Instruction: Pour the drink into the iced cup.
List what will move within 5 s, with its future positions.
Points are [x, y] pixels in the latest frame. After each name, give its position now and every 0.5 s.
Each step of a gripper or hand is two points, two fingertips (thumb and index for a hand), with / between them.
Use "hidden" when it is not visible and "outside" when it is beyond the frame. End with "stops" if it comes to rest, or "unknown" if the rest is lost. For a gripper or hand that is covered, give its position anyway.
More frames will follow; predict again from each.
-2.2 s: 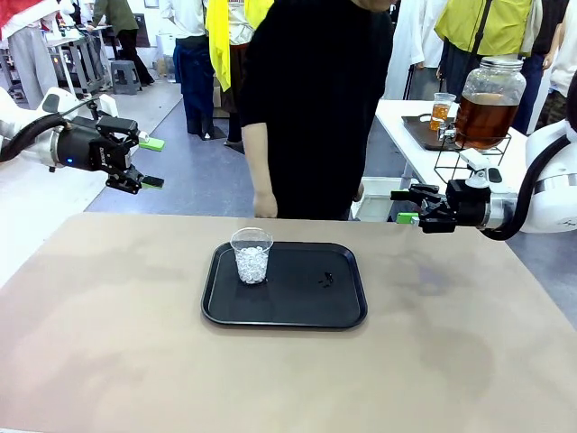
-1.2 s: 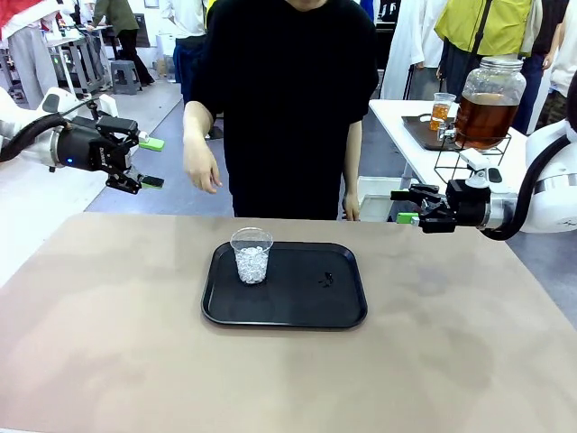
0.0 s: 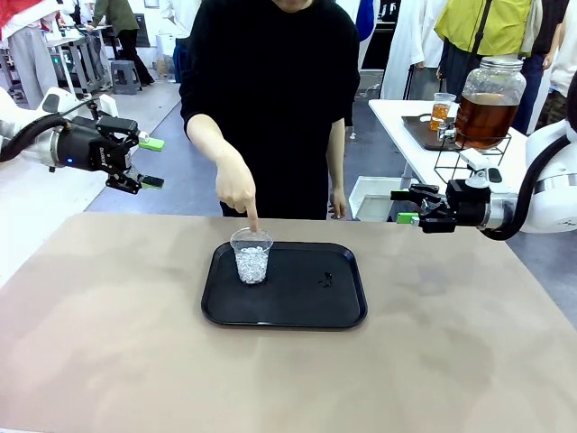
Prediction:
hand on the left: [249, 208]/[255, 234] [246, 204]/[254, 229] [243, 199]/[252, 223] [244, 199]/[253, 223] [245, 198]/[254, 221] [246, 197]/[255, 220] [248, 197]/[257, 220] [251, 199]/[259, 222] [249, 196]/[258, 221] [247, 196]/[255, 220] [244, 197]/[251, 220]
hand on the right: [334, 212]/[338, 218] [338, 214]/[342, 220] [343, 216]/[348, 222] [345, 216]/[351, 222] stops
robot's left gripper: [163, 149]/[163, 183] [163, 149]/[163, 183] [163, 149]/[164, 181] [155, 155]/[161, 167] [155, 156]/[161, 168] [160, 183]/[169, 176] [171, 207]/[179, 190] [171, 207]/[179, 191] [176, 220]/[183, 200] [198, 238]/[203, 217] [212, 247]/[217, 226]

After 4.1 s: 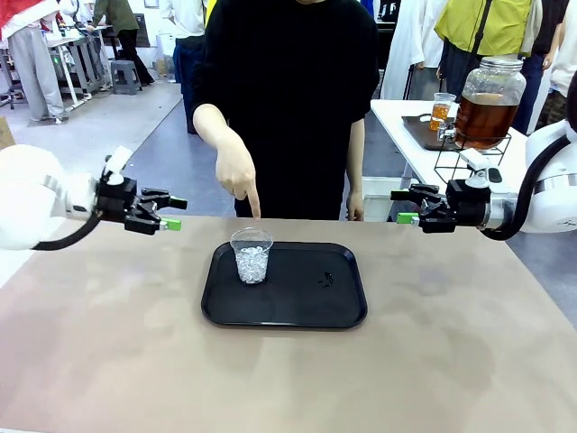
hand on the left: [249, 196]/[258, 220] [246, 196]/[254, 220] [243, 197]/[251, 220] [236, 188]/[246, 207] [234, 178]/[237, 189] [236, 186]/[234, 193] [237, 201]/[233, 208] [237, 207]/[233, 214] stops
robot's left gripper: [180, 226]/[187, 205] [202, 239]/[207, 217] [215, 250]/[220, 228] [220, 258]/[226, 236] [220, 258]/[226, 236] [225, 264]/[231, 242] [233, 266]/[237, 243] [240, 269]/[243, 245] [246, 269]/[249, 245] [253, 268]/[255, 245] [258, 268]/[260, 247]

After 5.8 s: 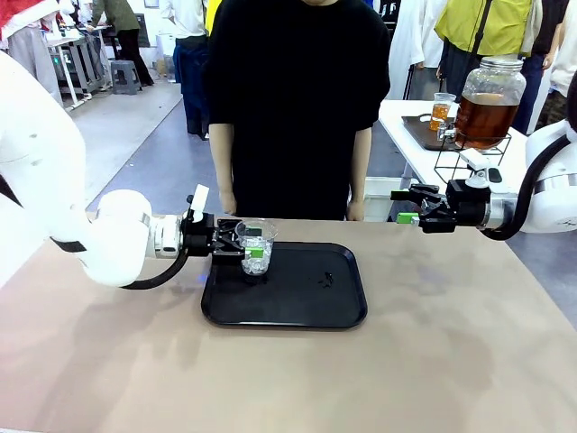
clear plastic cup with ice: [256, 246] [259, 231] [268, 196] [271, 184] stops
hand on the left: [235, 210]/[231, 216] [237, 211]/[233, 217] [233, 211]/[227, 216] [246, 210]/[241, 216] [271, 170]/[261, 176] [297, 129]/[280, 135] [305, 164]/[268, 165] [295, 173]/[264, 171] stops
hand on the right: [350, 218]/[355, 225] [351, 218]/[356, 225] [353, 218]/[358, 224] [354, 218]/[360, 224] [360, 216]/[365, 221] [365, 214]/[370, 218] [369, 217]/[373, 221] stops
robot's left gripper: [263, 253]/[263, 232] [267, 237]/[266, 216] [276, 202]/[272, 184] [281, 189]/[276, 172] stops

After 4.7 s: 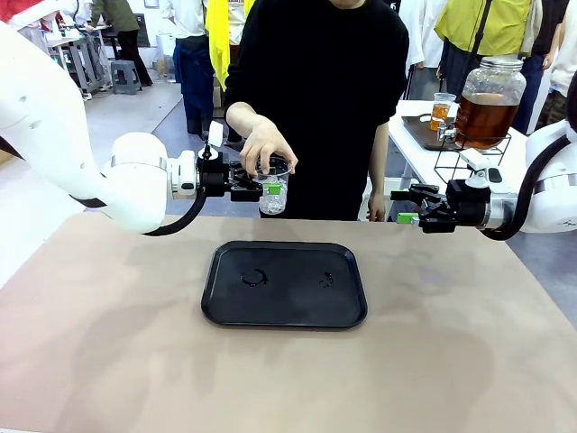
clear plastic cup with ice: [272, 186] [272, 186] [275, 180] [272, 180] [271, 180] [273, 185] [329, 179] [382, 158] [407, 149] [417, 159] [430, 159]
hand on the left: [293, 173]/[265, 173] [293, 171]/[265, 172] [296, 167]/[269, 166] [294, 166]/[266, 165] [292, 167]/[264, 167] [295, 168]/[269, 173] [348, 165]/[332, 172] [402, 143]/[394, 150] [427, 134]/[422, 141] [444, 127]/[447, 130] [448, 121]/[453, 122]
hand on the right: [371, 217]/[375, 222] [368, 217]/[372, 222] [366, 217]/[371, 222] [367, 217]/[371, 222] [365, 217]/[370, 222] [363, 217]/[367, 221] [359, 202]/[358, 209] [375, 154]/[374, 166] [397, 140]/[398, 150] [413, 154]/[430, 150] [422, 158]/[439, 145]
robot's left gripper: [280, 190]/[276, 173] [279, 191]/[274, 173] [262, 199]/[258, 181] [214, 221]/[216, 202] [180, 227]/[186, 205] stops

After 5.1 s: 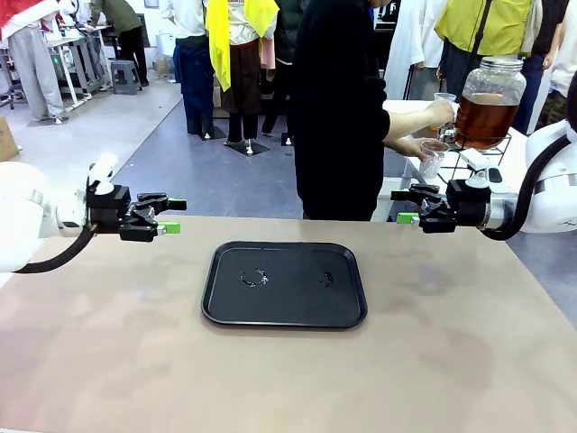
clear plastic cup with ice: [433, 159] [433, 158] [433, 158] [432, 158] [432, 157] [431, 156] [431, 155] [419, 154] [414, 128] [435, 117] [444, 125]
hand on the left: [448, 120]/[453, 121] [454, 118]/[457, 122] [457, 119]/[459, 124] [457, 119]/[459, 124] [456, 119]/[458, 124] [454, 118]/[456, 123] [448, 119]/[452, 121] [444, 131]/[449, 123] [392, 177]/[393, 183] [350, 214]/[345, 225] [325, 226]/[318, 237]
hand on the right: [424, 158]/[440, 144] [424, 158]/[441, 144] [425, 157]/[441, 143] [424, 157]/[441, 143] [424, 156]/[440, 143] [423, 155]/[439, 142] [422, 154]/[439, 141] [410, 150]/[428, 142] [411, 124]/[423, 118] [444, 116]/[450, 108] [447, 125]/[456, 116]

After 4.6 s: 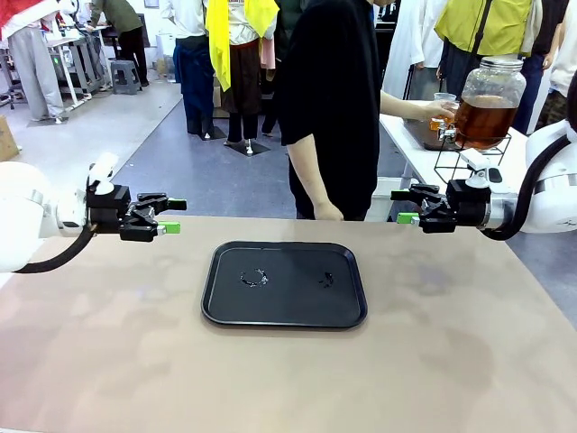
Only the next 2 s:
clear plastic cup with ice: [441, 115] [444, 127] stops
hand on the left: [343, 221]/[337, 232] [320, 227]/[314, 238] [332, 226]/[325, 236] [325, 227]/[319, 238] [316, 226]/[309, 237]
hand on the right: [452, 115]/[457, 106] [446, 127]/[455, 118] [437, 127]/[449, 115] outside outside

